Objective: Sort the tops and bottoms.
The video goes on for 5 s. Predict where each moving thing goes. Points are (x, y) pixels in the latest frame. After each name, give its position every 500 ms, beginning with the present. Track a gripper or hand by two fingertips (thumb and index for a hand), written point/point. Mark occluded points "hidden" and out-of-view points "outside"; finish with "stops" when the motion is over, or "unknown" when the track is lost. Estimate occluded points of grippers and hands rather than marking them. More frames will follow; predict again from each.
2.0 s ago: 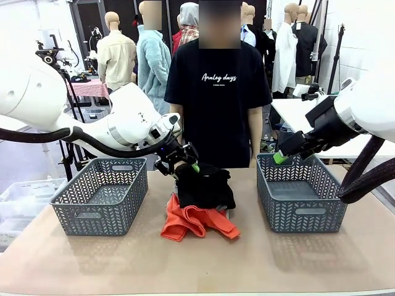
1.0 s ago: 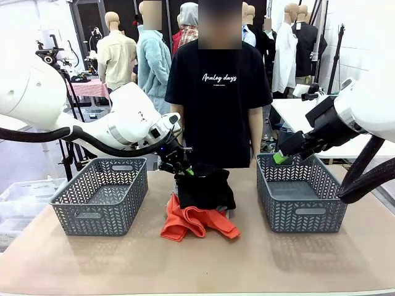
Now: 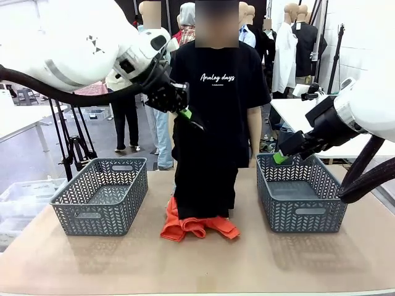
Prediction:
black garment: (204, 169) (201, 175) (201, 171) (199, 162) stops
hand on the right: (249, 167)/(252, 173) (249, 167)/(252, 173) (250, 167)/(253, 173) (251, 167)/(254, 173) (250, 167)/(254, 173) (251, 167)/(255, 173) (258, 163)/(262, 170) (303, 129)/(310, 134) (295, 122)/(301, 133) (294, 127)/(301, 141) (296, 128)/(303, 141)
robot's left gripper: (189, 117)/(185, 118) (189, 114)/(186, 114) (193, 111)/(190, 111) (194, 93)/(190, 93) stops

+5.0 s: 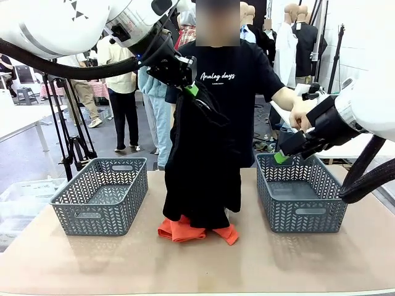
black garment: (202, 162) (202, 162) (202, 162) (202, 161) (216, 143) (244, 111) (253, 112) (281, 102) (291, 91) (294, 102) (294, 126)
hand on the right: (296, 128)/(303, 141) (293, 126)/(298, 140) (291, 124)/(296, 138) (290, 124)/(295, 137) (290, 122)/(295, 134) (291, 118)/(297, 130) (295, 115)/(300, 127) (302, 112)/(307, 122) outside outside (251, 162)/(253, 170)
robot's left gripper: (194, 93)/(191, 93) (195, 93)/(191, 93) (195, 93)/(191, 93) (195, 93)/(191, 93) (210, 61)/(206, 61) (248, 42)/(244, 42) (243, 44)/(240, 43) (282, 41)/(279, 41) (297, 17)/(294, 17) (303, 48)/(301, 48) (297, 75)/(295, 75)
robot's right gripper: (300, 156)/(276, 158) (363, 150)/(331, 155) (389, 155)/(355, 156) stops

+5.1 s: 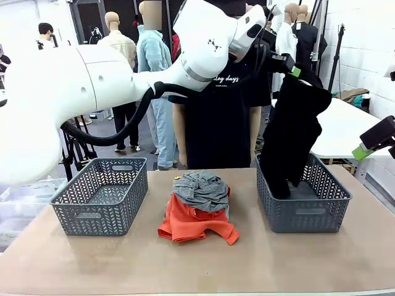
black garment: (294, 131) (296, 152) (292, 172) (291, 180) (291, 184) (292, 187) stops
robot's left gripper: (298, 74)/(295, 74) (295, 101)/(292, 101) (295, 135)/(293, 136) (288, 153)/(285, 153) (288, 148)/(277, 150) (292, 130)/(273, 136) (291, 137)/(272, 142) (291, 137)/(272, 142) (291, 137)/(272, 142) (280, 121)/(260, 126) (253, 134)/(230, 136)

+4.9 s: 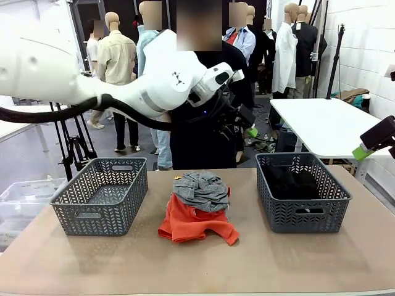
robot's left gripper: (255, 135)/(233, 137) (252, 137)/(229, 139) (242, 140)/(220, 140) (188, 141)/(166, 140) (153, 137)/(130, 136) (147, 138)/(124, 137) stops
robot's right gripper: (388, 155)/(354, 156) (388, 155)/(355, 156) (389, 155)/(355, 156) (389, 155)/(355, 155) (389, 155)/(355, 155) (389, 155)/(355, 155) (357, 153)/(328, 154) (284, 162)/(263, 165) (258, 154)/(240, 157) (251, 150)/(232, 155) (219, 164)/(203, 171)

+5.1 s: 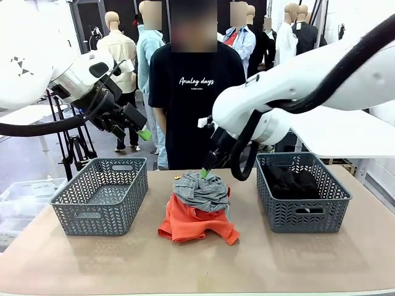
gray garment: (202, 191) (202, 192) (201, 192) (199, 192) (200, 187) (207, 162) (212, 127) (208, 122) stops
hand on the left: outside outside outside outside outside outside outside outside outside (164, 169)/(160, 175) (150, 162)/(146, 169)
robot's right gripper: (217, 167)/(201, 175) (214, 178)/(200, 184) (212, 185)/(198, 191) (206, 184)/(199, 187) (203, 182)/(201, 182) (210, 132)/(208, 133) (212, 93)/(209, 95) (216, 93)/(213, 95) (212, 93)/(209, 95) stops

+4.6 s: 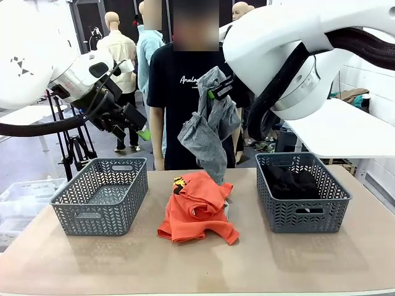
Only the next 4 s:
hand on the left: (164, 169)/(160, 175) (146, 161)/(143, 168) (129, 152)/(126, 162) (112, 144)/(109, 155) (114, 145)/(111, 157) (113, 143)/(109, 155) (113, 141)/(109, 152) stops
robot's left gripper: (147, 138)/(124, 137) (147, 138)/(124, 137) (147, 138)/(124, 137) (147, 138)/(124, 137) (147, 138)/(124, 137) (147, 138)/(124, 137) (130, 145)/(106, 143) (64, 157)/(39, 154) (12, 164)/outside

